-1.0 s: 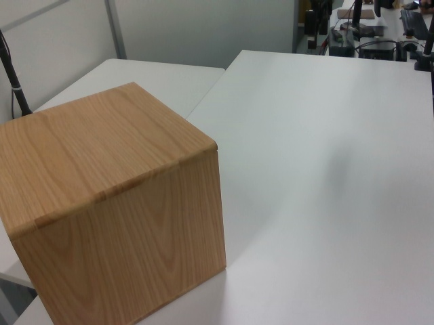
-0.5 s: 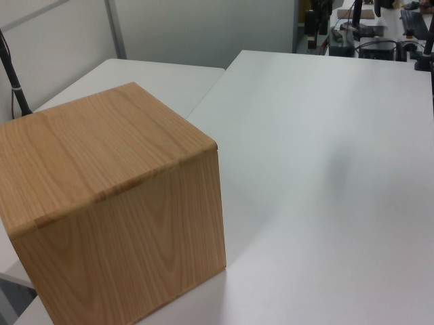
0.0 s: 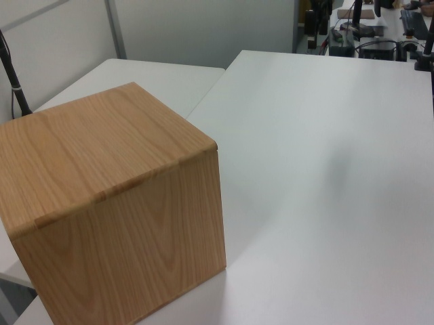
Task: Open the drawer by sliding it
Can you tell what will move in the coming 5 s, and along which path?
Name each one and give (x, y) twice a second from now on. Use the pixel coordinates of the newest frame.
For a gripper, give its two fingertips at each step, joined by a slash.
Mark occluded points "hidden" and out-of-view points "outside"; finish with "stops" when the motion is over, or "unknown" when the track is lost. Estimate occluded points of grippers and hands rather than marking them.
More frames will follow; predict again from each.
gripper: (322, 36)/(312, 49) (322, 36)/(312, 49) (322, 37)/(312, 50) (320, 41)/(309, 53) (311, 54)/(297, 56) (271, 72)/(247, 63) (246, 99)/(221, 91) (211, 121)/(184, 108) (196, 135)/(173, 125) (186, 133)/(171, 127) (192, 131)/(177, 124)

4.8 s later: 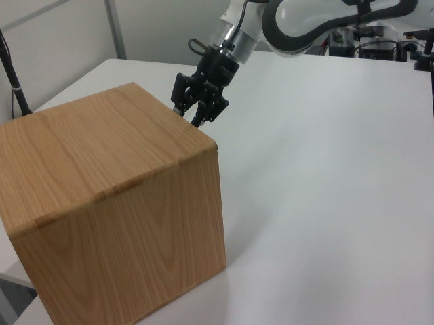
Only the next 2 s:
wooden drawer: hidden (169, 149) (212, 131) (234, 123) (239, 121)
gripper: (187, 133)/(172, 126) (215, 120)/(201, 115) (257, 100)/(245, 97) (282, 92)/(271, 89) (305, 65)/(290, 65)

